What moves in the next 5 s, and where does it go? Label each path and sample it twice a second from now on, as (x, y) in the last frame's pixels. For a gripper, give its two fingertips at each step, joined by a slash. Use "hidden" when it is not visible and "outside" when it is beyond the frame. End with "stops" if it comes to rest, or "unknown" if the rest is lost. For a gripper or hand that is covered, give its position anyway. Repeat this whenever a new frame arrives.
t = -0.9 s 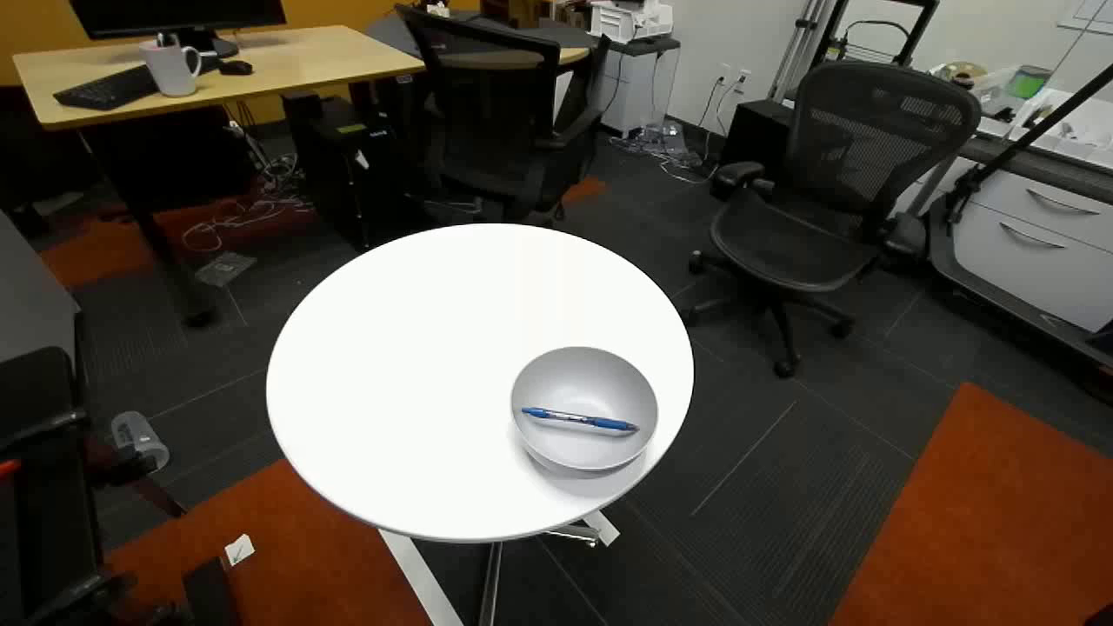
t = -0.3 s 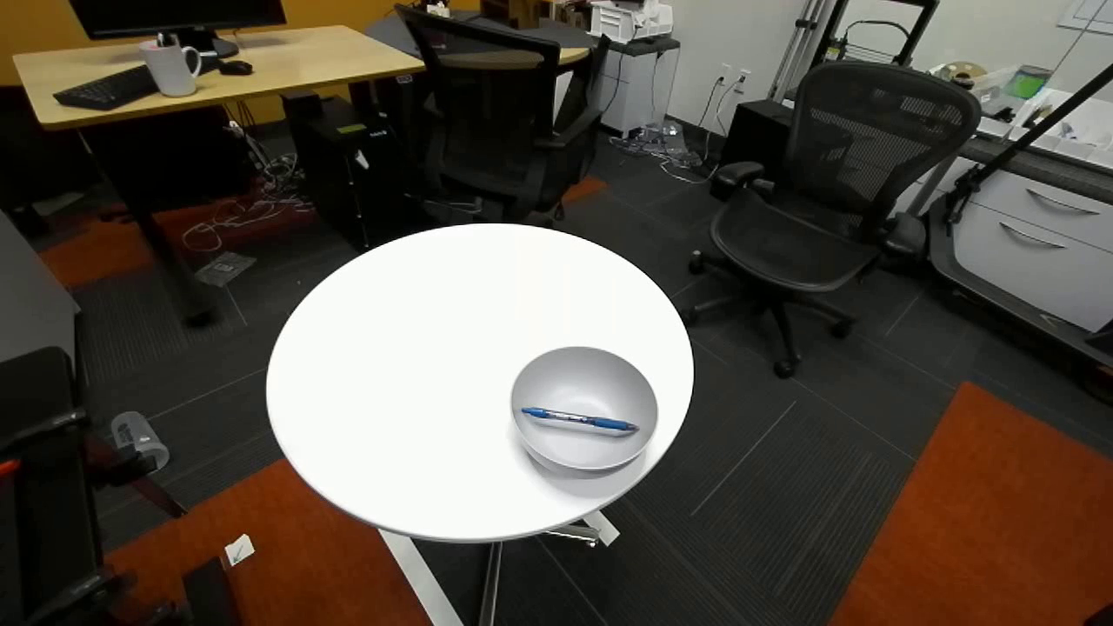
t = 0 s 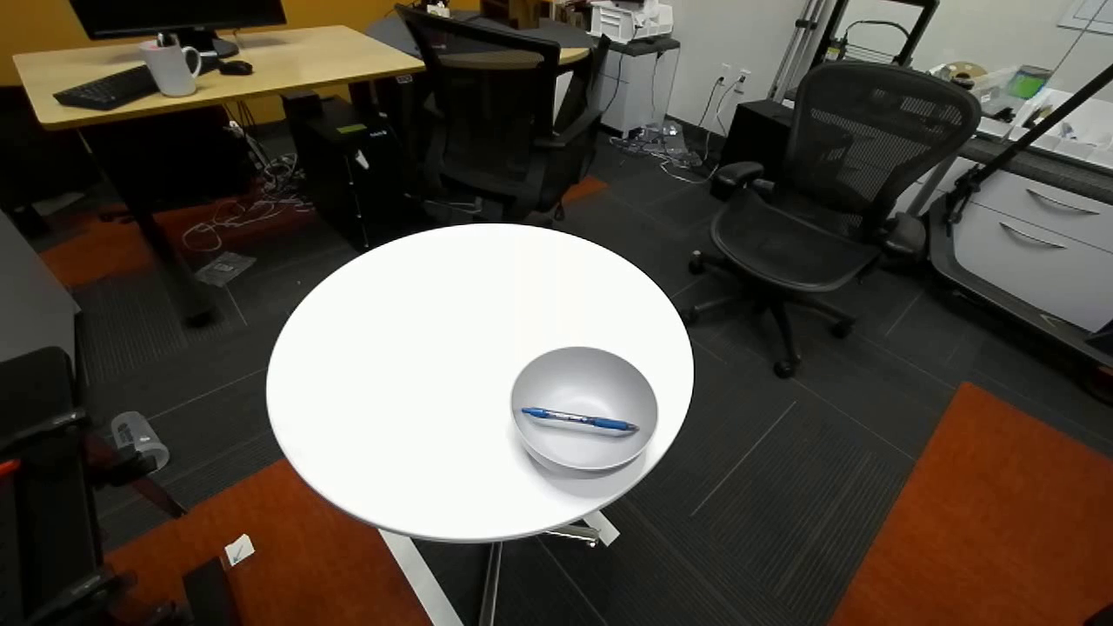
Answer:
gripper: outside outside (334, 100)/(336, 54) (459, 258)/(465, 195) (512, 344)/(527, 278) (523, 361)/(538, 296) (524, 376)/(538, 312) (552, 410)/(562, 348) (566, 431)/(573, 373) (573, 452)/(579, 394) (581, 455)/(584, 415)

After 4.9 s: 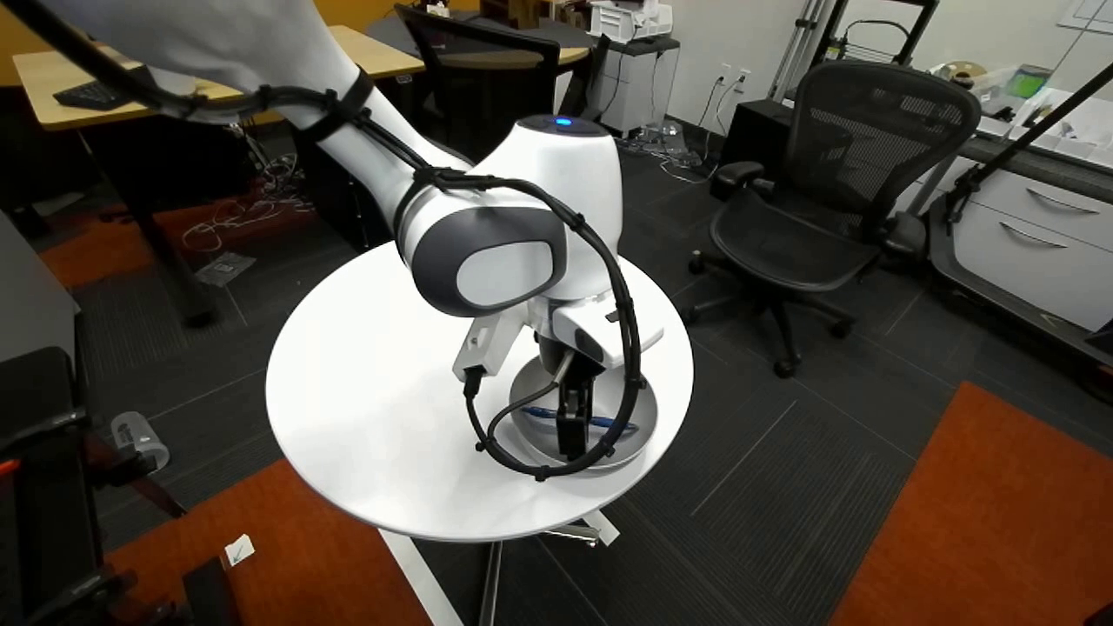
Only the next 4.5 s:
blue pen: (579, 419) (580, 419) (588, 410) (541, 345) (495, 280) (445, 228) (397, 236) (383, 258) (374, 279) (372, 292)
gripper: (579, 457)/(583, 408) (589, 442)/(589, 426) (600, 426)/(600, 418) (607, 352)/(607, 344) (550, 277)/(549, 270) (462, 237)/(459, 232) (408, 245)/(404, 240) (401, 266)/(397, 261) (389, 282)/(385, 278) (391, 288)/(372, 268)

